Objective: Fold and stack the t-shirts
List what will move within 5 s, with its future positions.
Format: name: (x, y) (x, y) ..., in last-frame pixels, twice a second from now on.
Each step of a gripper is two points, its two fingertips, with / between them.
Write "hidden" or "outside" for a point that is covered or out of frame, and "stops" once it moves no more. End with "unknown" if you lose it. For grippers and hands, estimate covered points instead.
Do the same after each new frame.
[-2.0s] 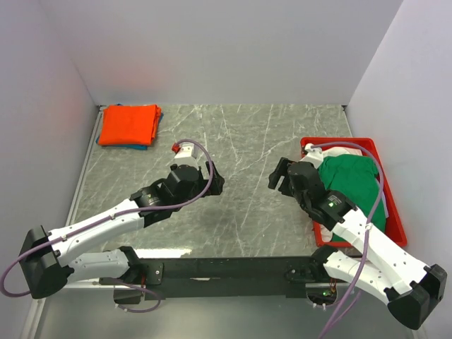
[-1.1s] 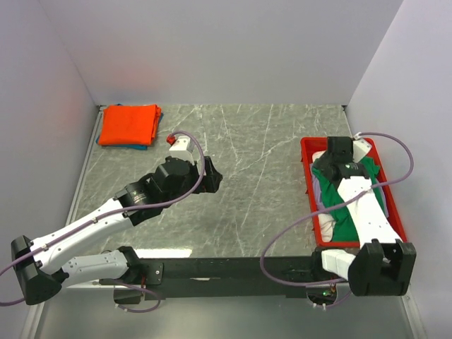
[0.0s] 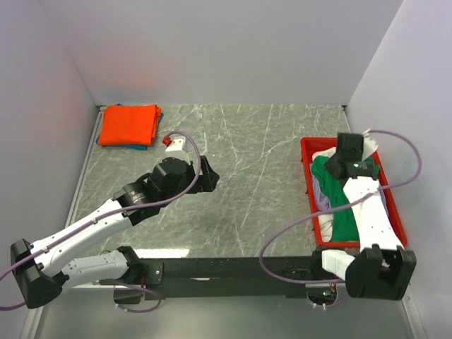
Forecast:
green t-shirt: (349, 194) (311, 133) (262, 138) (247, 162) (247, 162) (247, 162) (247, 162) (242, 162) (227, 160) (220, 158) (219, 126)
robot's left gripper: (194, 176)/(217, 176) (185, 167)/(207, 162) (178, 166)/(198, 160) (179, 184)/(198, 178) (190, 179)/(202, 171) (206, 170)/(215, 164) (216, 166)/(217, 165) (210, 160)/(210, 160) (183, 146)/(183, 146) (147, 124)/(147, 124) (137, 77)/(137, 77)
robot's right gripper: (332, 168)/(332, 168) (334, 93)/(334, 93) (265, 91)/(265, 91) (241, 151)/(252, 153) (228, 183)/(236, 183) (238, 180)/(244, 181) (238, 179)/(244, 180) (234, 181)/(239, 182) (254, 174)/(254, 174) (290, 144)/(290, 144) (297, 77)/(297, 77)

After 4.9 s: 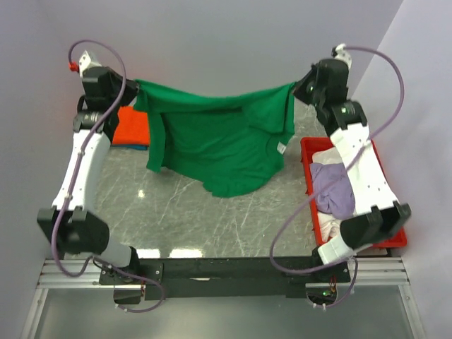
green t-shirt: (219, 135) (217, 112) (214, 149) (217, 160) (217, 160) (217, 160) (214, 162) stops
robot's left gripper: (137, 83)/(137, 83) (119, 66)/(119, 66) (144, 186)/(150, 175) (138, 197)/(142, 187) (150, 212)/(154, 204) (154, 206)/(154, 205) (137, 199)/(137, 199) (128, 196)/(128, 196) stops
robot's right gripper: (295, 85)/(295, 85) (307, 72)/(307, 72) (283, 179)/(293, 186) (276, 194)/(286, 200) (277, 195)/(287, 201) (278, 192)/(288, 198) (279, 196)/(289, 202) (264, 214)/(275, 218) (258, 228)/(267, 231) (257, 233)/(261, 234) (265, 229)/(265, 229)

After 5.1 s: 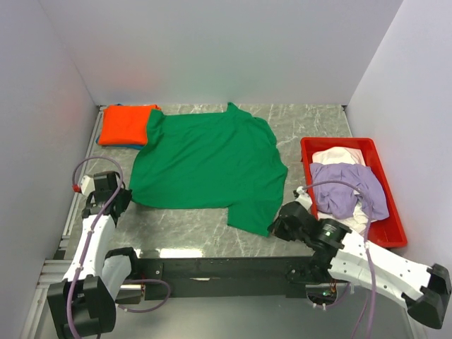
robot's left gripper: (128, 196)/(128, 196) (127, 199)/(127, 199) (129, 189)/(129, 189) (140, 175)/(140, 175) (140, 171)/(140, 171) (138, 166)/(138, 166) (139, 163)/(139, 163) stops
robot's right gripper: (269, 228)/(269, 228) (283, 231)/(283, 231) (274, 213)/(274, 213) (259, 173)/(259, 173) (266, 162)/(266, 162) (272, 153)/(272, 153) (279, 149)/(279, 149) (284, 148)/(284, 148) (284, 150)/(284, 150) (281, 143)/(281, 143) (278, 138)/(278, 138)

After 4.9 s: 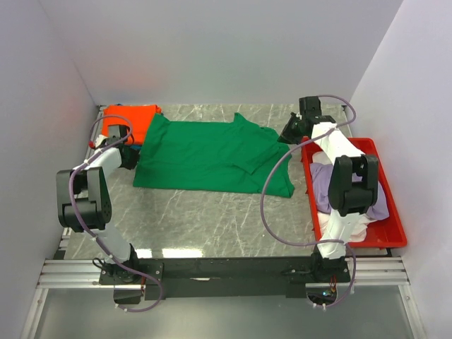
robot's left gripper: (136, 163)/(137, 161) (137, 167)/(139, 162) (140, 174)/(143, 167) (140, 176)/(142, 171) (139, 181)/(141, 177) stops
robot's right gripper: (279, 140)/(279, 140) (276, 138)/(276, 138) (270, 144)/(278, 148) (254, 164)/(262, 167) (248, 167)/(255, 171) (245, 169)/(252, 172) (238, 153)/(245, 156) (241, 155)/(248, 158) (251, 169)/(255, 171) (248, 171)/(252, 173) (247, 167)/(247, 167)

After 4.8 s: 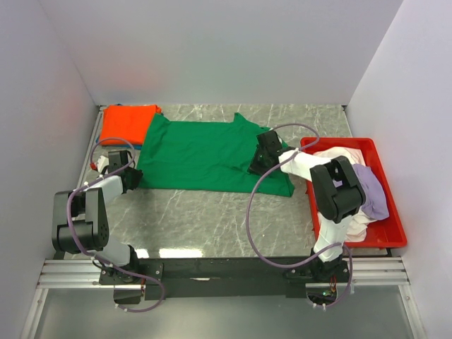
robot's left gripper: (139, 179)/(140, 176) (139, 179)/(140, 176) (139, 179)/(141, 176) (139, 179)/(141, 176) (139, 179)/(141, 176) (139, 179)/(141, 176) (139, 179)/(141, 176) (139, 179)/(141, 176) (137, 178)/(141, 169) (135, 189)/(139, 179) (137, 183)/(138, 180)
robot's right gripper: (249, 170)/(250, 171) (245, 161)/(245, 161) (239, 150)/(239, 150) (233, 147)/(239, 149) (238, 139)/(247, 141) (256, 165)/(258, 165) (252, 155)/(254, 155) (248, 153)/(256, 155) (252, 155)/(263, 158) (259, 176)/(269, 180) (267, 192)/(276, 198)

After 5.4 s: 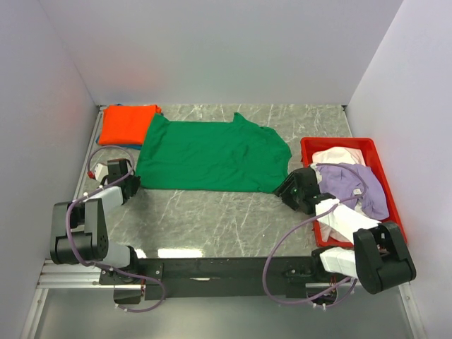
green t-shirt: (213, 156) (213, 158) (212, 165) (213, 177) (214, 188) (213, 192) stops
robot's left gripper: (137, 183)/(137, 183) (136, 184)/(136, 184) (129, 187)/(129, 187) (123, 198)/(123, 198) (123, 212)/(126, 199) (122, 172)/(127, 161) (139, 152)/(145, 145) (148, 147)/(153, 142) (149, 152)/(153, 149) stops
robot's right gripper: (274, 191)/(283, 199) (279, 187)/(284, 192) (287, 185)/(287, 185) (291, 199)/(291, 199) (291, 203)/(300, 212) (272, 165)/(283, 171) (256, 135)/(266, 138) (254, 137)/(264, 140) (253, 137)/(263, 140) (253, 137)/(262, 140) (257, 145)/(267, 147)

